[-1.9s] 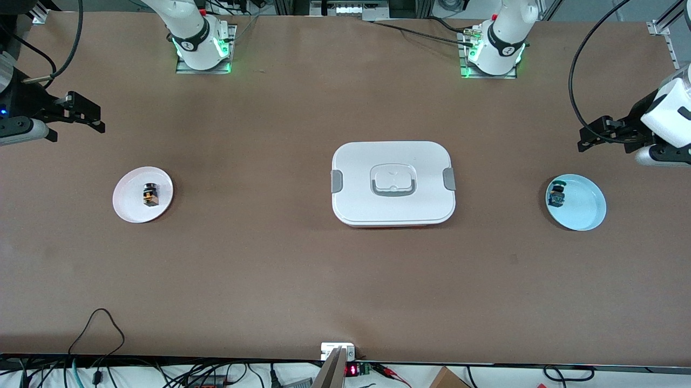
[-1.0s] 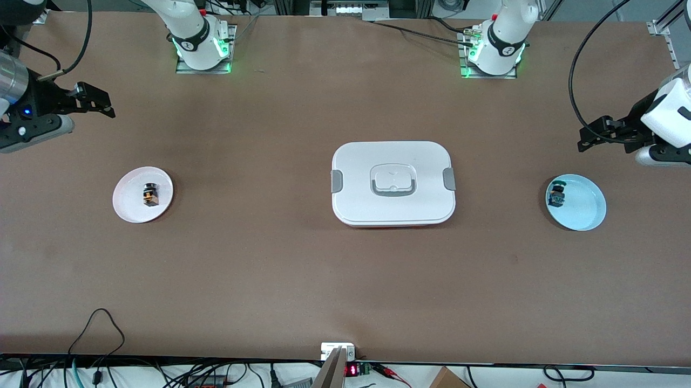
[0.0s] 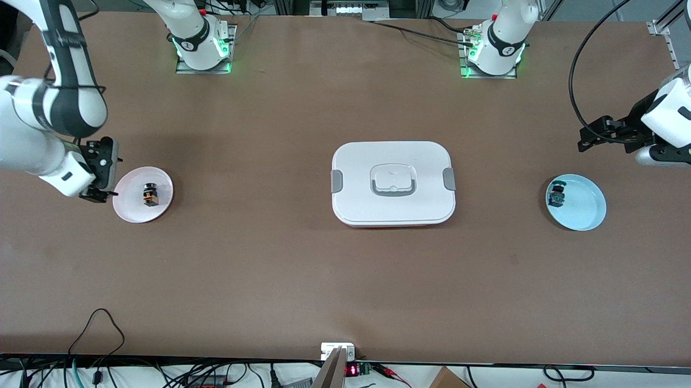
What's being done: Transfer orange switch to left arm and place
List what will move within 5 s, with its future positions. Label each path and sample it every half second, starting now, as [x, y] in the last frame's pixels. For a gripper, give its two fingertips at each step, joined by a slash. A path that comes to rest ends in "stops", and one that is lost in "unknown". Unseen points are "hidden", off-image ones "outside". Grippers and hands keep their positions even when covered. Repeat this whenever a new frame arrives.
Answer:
orange and black switch: [150, 194] [150, 194] [150, 194] [150, 194] [150, 194] [150, 194] [150, 194] [151, 195] [162, 197] [221, 177] [281, 156]
robot's left gripper: [580, 148]/[623, 150] [580, 148]/[623, 150] [578, 146]/[620, 148] [576, 148]/[618, 149] [576, 149]/[618, 150] [576, 149]/[618, 150] [576, 149]/[618, 150] [576, 149]/[618, 150] [576, 149]/[618, 150] [575, 143]/[616, 144] [547, 114]/[583, 119]
robot's right gripper: [114, 194]/[118, 163] [134, 205]/[132, 177] [139, 206]/[137, 179] [143, 208]/[141, 182] [150, 209]/[148, 183] [151, 207]/[150, 182] [152, 205]/[150, 186] [153, 207]/[152, 188] [163, 204]/[161, 183] [232, 190]/[229, 165] [290, 169]/[287, 142]

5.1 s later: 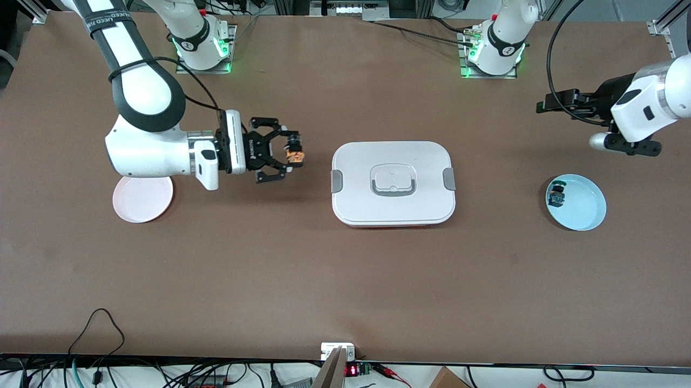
orange and black switch: [294, 152] [326, 138] [358, 123] [383, 112] [386, 112] [385, 123] [382, 133] stops
robot's left gripper: [537, 109]/[570, 116] [480, 116]/[494, 122] [429, 115]/[437, 123] [406, 126]/[407, 131] [399, 118]/[400, 125] [396, 114]/[396, 120] [385, 118]/[385, 123] [382, 123]/[382, 127] stops
robot's right gripper: [302, 164]/[299, 136] [347, 146]/[345, 115] [374, 132]/[373, 100] [396, 125]/[394, 93] [397, 126]/[396, 94] [393, 136]/[392, 105] [390, 147]/[391, 115] stops

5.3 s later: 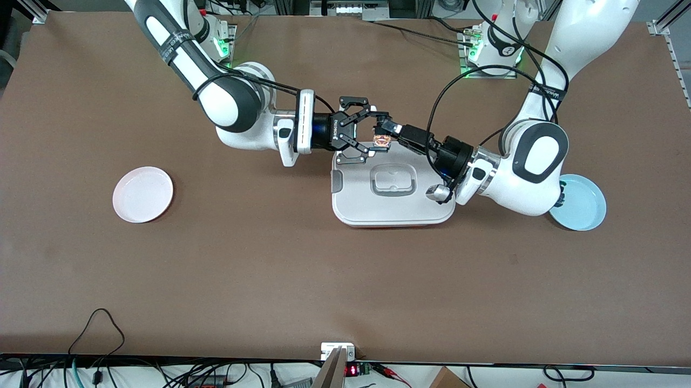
orange and black switch: [381, 135] [383, 137] [384, 139] [386, 137] [391, 129] [393, 112] hidden hidden hidden hidden hidden
robot's left gripper: [383, 123]/[383, 127] [383, 123]/[383, 127] [384, 127]/[384, 130] [385, 125]/[385, 129] [391, 115]/[394, 123] [397, 98]/[401, 110] [450, 110]/[454, 123] [489, 139]/[494, 153] [507, 167]/[510, 179] [553, 178]/[555, 191] [584, 189]/[585, 201]
robot's right gripper: [390, 148]/[391, 116] [390, 148]/[391, 116] [364, 167]/[366, 125] [283, 163]/[276, 122] [197, 155]/[186, 115] [123, 138]/[112, 96] [63, 132]/[64, 89] [31, 110]/[56, 72] [33, 110]/[75, 87] [63, 114]/[106, 97] [58, 114]/[103, 98]

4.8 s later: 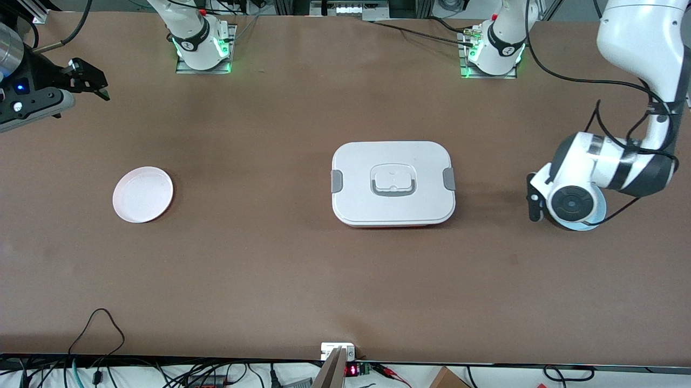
robot's left gripper: [571, 184]/[572, 196] [591, 193]/[592, 205] [594, 201]/[594, 212] [589, 201]/[590, 212] [590, 197]/[590, 218] [599, 192]/[601, 221] [592, 172]/[598, 204] [550, 144]/[568, 175] [538, 149]/[566, 178] [548, 172]/[589, 184] [548, 145]/[588, 152]
robot's right gripper: [60, 113]/[105, 98] [51, 110]/[97, 95] [78, 135]/[118, 123] [82, 136]/[121, 123] [87, 134]/[127, 122] [86, 136]/[128, 127] [91, 136]/[132, 127] [102, 134]/[144, 125] stops

